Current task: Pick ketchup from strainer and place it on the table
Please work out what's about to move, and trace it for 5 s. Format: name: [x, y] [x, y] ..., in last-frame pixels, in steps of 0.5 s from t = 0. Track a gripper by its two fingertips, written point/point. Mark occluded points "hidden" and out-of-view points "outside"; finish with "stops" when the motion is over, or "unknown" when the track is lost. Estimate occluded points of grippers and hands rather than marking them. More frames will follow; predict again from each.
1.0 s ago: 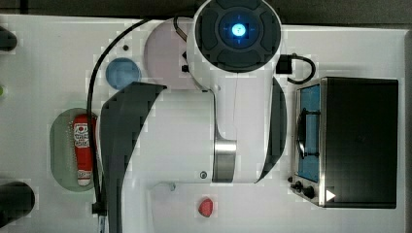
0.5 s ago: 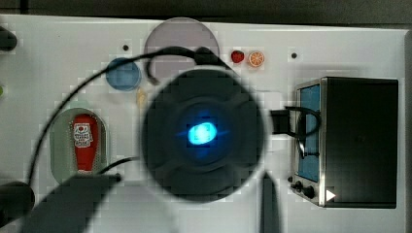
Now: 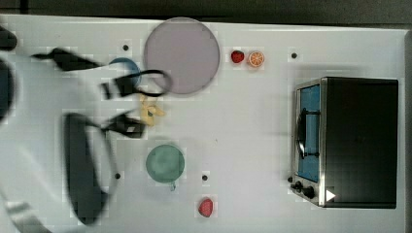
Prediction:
red ketchup bottle: hidden [84, 147] [84, 147] [84, 147] [83, 147] [72, 143] [62, 139] [87, 116] [118, 102] [153, 109] [188, 115]
gripper: [129, 125]/[88, 109] [65, 159]/[28, 158] [66, 156]/[33, 158] [89, 152]/[61, 154] [99, 149]/[74, 149] [95, 149]/[75, 149] [71, 148]/[48, 144] [66, 132]/[41, 127] [149, 100]/[126, 91] [240, 96]/[220, 85] [240, 119]/[221, 111]

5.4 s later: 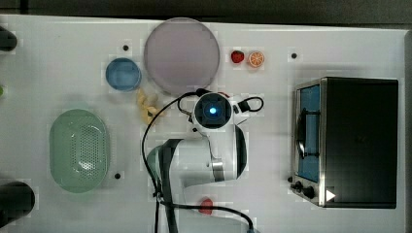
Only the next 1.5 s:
gripper: [224, 132]/[205, 125] [227, 138]/[202, 128] [236, 127]/[209, 114] [244, 95]/[211, 71]

